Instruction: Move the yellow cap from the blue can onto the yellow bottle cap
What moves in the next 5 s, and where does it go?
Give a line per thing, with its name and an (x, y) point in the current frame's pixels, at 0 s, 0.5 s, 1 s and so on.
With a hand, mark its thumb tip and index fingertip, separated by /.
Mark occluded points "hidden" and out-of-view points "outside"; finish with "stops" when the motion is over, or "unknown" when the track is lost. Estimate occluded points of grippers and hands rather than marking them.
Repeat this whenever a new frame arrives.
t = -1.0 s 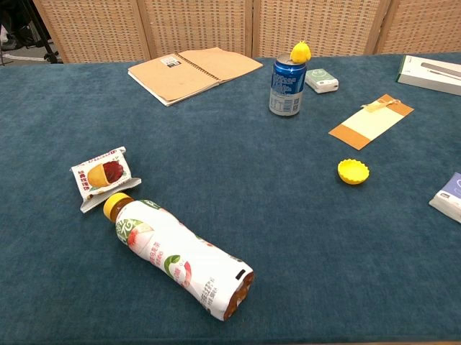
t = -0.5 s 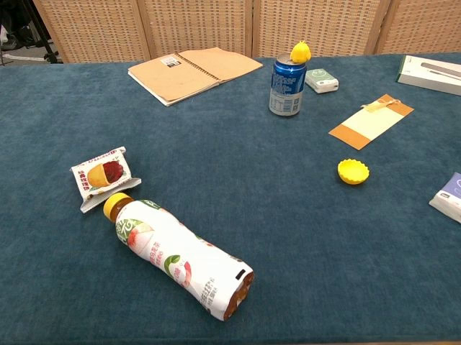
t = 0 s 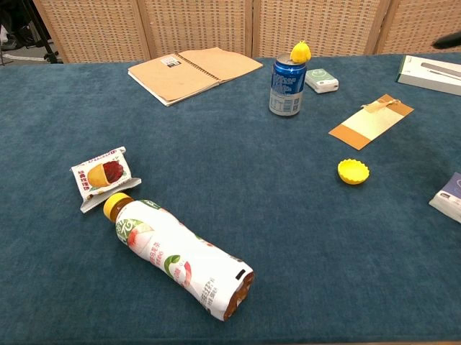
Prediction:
small yellow chick-shaped cap: (300, 52) (300, 52) (300, 52) (300, 53) (297, 48) (297, 23) (392, 115) (367, 144) (364, 160) (360, 166) (356, 168)
five-fingered robot hand: (434, 45)/(443, 0) (331, 40)/(330, 16) (312, 50)/(308, 37) (303, 55)/(301, 41) (299, 51)/(299, 38) (300, 27)/(298, 11) (398, 121)/(389, 102) (373, 149)/(363, 132) (370, 166)/(360, 148) (366, 172)/(357, 155) (362, 170)/(351, 155)

